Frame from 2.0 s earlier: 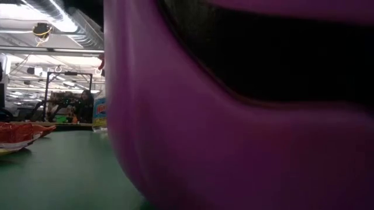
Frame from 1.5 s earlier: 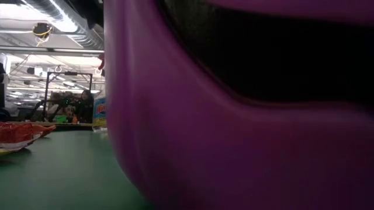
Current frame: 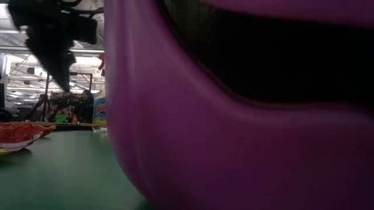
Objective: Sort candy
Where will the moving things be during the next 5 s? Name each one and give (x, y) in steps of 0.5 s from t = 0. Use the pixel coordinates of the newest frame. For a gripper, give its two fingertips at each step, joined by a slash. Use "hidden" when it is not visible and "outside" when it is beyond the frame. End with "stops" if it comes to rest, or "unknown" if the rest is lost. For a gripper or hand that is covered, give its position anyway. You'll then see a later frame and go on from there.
orange candy packet: (35, 130) (35, 130) (35, 130) (64, 100) (93, 71) hidden hidden hidden hidden hidden hidden
black robot gripper: (66, 92)/(70, 90) (11, 130)/(25, 126) (18, 134)/(26, 131) (54, 102)/(59, 100) (89, 71)/(93, 69) outside outside outside outside outside outside

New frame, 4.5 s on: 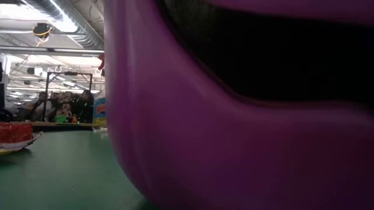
black robot gripper: outside outside outside outside outside outside (57, 48)/(74, 53) (18, 66)/(46, 83) (0, 120)/(20, 121) (9, 143)/(25, 136) (25, 147)/(32, 143)

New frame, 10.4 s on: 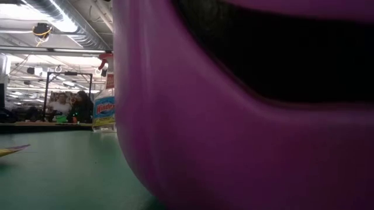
purple pumpkin bucket: (248, 102) (248, 102) (248, 102) (240, 102) (233, 102) (230, 102) stops

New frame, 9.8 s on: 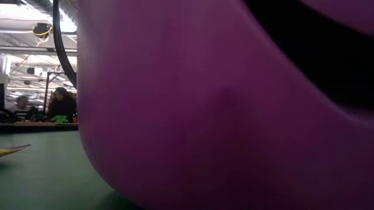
purple pumpkin bucket: (230, 102) (230, 102) (230, 102) (230, 102) (230, 102) (230, 102) (226, 102) (221, 102) stops

